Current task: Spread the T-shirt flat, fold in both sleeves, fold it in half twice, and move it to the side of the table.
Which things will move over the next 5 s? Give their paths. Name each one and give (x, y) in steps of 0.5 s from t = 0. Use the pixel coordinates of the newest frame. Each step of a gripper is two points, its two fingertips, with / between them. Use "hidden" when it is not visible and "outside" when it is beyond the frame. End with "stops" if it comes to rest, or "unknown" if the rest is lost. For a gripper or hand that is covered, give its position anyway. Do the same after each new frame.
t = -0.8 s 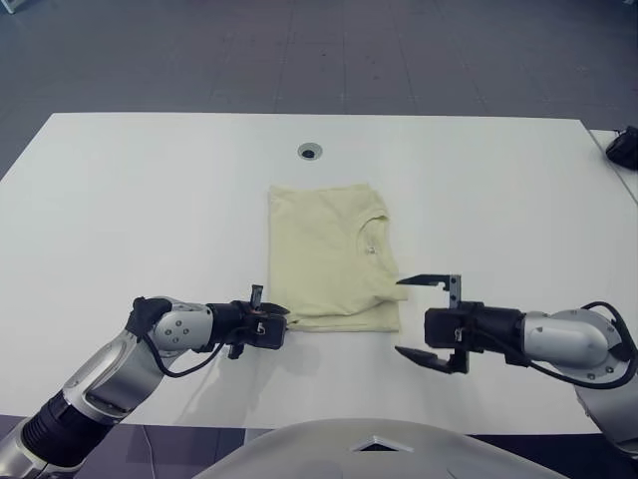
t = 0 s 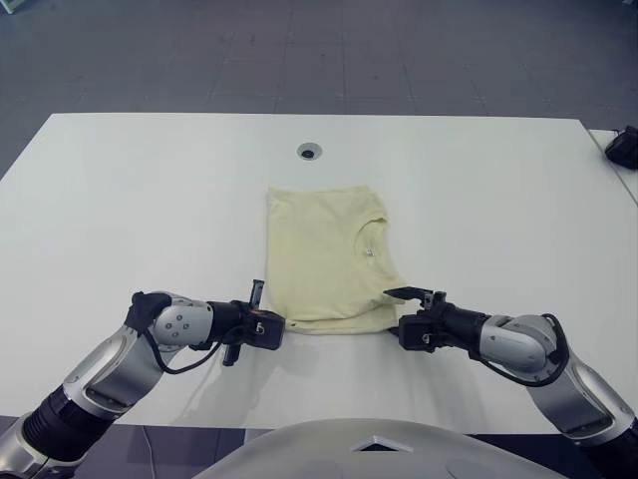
pale yellow T-shirt: (331, 261) (329, 266) (336, 276) (341, 315) (345, 289) (345, 277) (341, 265) (346, 265) (358, 271) (369, 277) (398, 297)
left gripper: (286, 320)/(285, 325) (285, 327)/(284, 331) (281, 332)/(279, 339) (278, 374)/(278, 386) (285, 272)/(288, 285) (297, 233)/(300, 245) (301, 211)/(304, 222) (299, 201)/(293, 207) (295, 191)/(275, 190) (292, 181)/(257, 173) (264, 157)/(212, 148)
right gripper: (383, 292)/(387, 329) (386, 304)/(395, 313) (395, 328)/(402, 333) (409, 377)/(416, 386) (424, 293)/(412, 306) (413, 259)/(403, 271) (402, 244)/(393, 254) (399, 241)/(390, 258) (403, 236)/(391, 266) (407, 231)/(393, 275) (409, 222)/(389, 276)

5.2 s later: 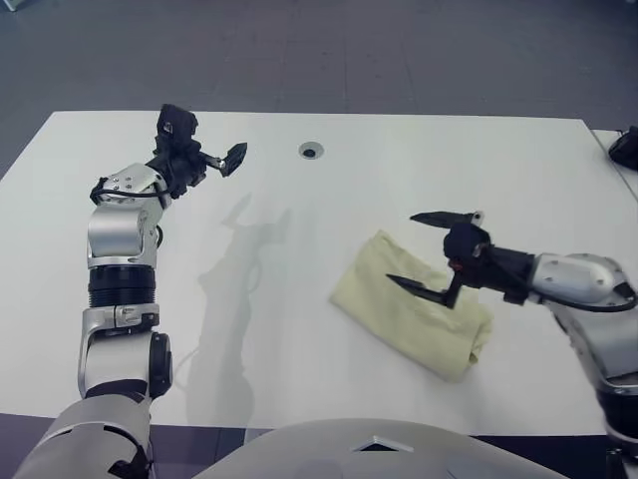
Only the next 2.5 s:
pale yellow T-shirt: (414, 308) (410, 295) (504, 258) (558, 270) (570, 274) (570, 274)
left gripper: (246, 143)/(187, 137) (241, 77)/(159, 74) (235, 70)/(148, 70) (236, 99)/(155, 101) (253, 124)/(180, 124) (256, 124)/(183, 123)
right gripper: (409, 218)/(386, 274) (387, 253)/(362, 291) (519, 216)/(466, 226) (582, 190)/(510, 191) (523, 151)/(453, 152) (515, 155)/(446, 158)

